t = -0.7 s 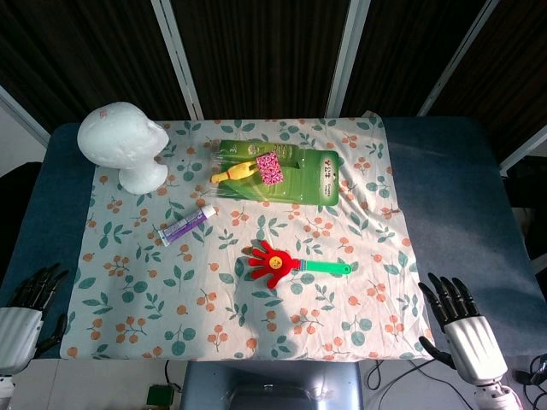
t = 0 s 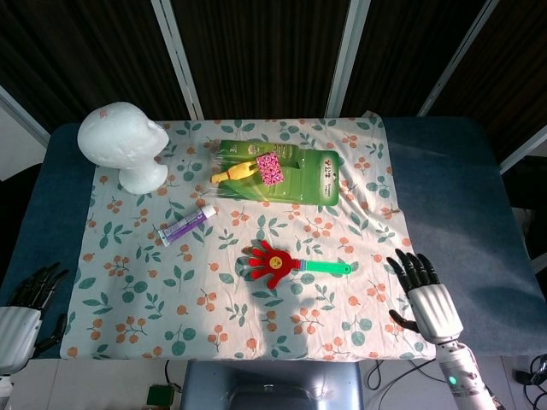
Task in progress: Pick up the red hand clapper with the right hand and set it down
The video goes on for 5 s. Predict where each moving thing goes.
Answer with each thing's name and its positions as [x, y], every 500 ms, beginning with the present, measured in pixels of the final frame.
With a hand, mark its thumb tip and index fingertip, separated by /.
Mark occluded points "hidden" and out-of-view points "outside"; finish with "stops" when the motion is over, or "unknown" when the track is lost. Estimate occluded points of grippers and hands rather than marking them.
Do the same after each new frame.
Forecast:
red hand clapper with green handle: [293, 265] [293, 265] [293, 265] [293, 265] [293, 265] [293, 265] [293, 264] [291, 262] [290, 257] [286, 248] [281, 236]
right robot hand: [391, 312]/[387, 258] [354, 275]/[353, 247] [332, 271]/[332, 250] [314, 273]/[314, 255] [310, 273]/[311, 258] [309, 272]/[310, 260] [309, 272]/[310, 261] [307, 270]/[309, 258] [305, 266]/[307, 255] [299, 259]/[302, 248] [292, 250]/[295, 238]

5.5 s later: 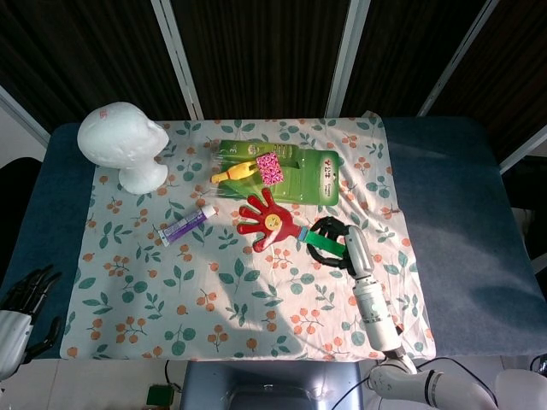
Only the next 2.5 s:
red hand clapper with green handle: [295, 231] [294, 252] [306, 231] [291, 246] [296, 257] [299, 255]
right robot hand: [308, 244]/[310, 231] [309, 263]/[311, 251] [314, 247]/[317, 233] [306, 257]/[308, 245] [311, 266]/[313, 254] [321, 272]/[320, 237]

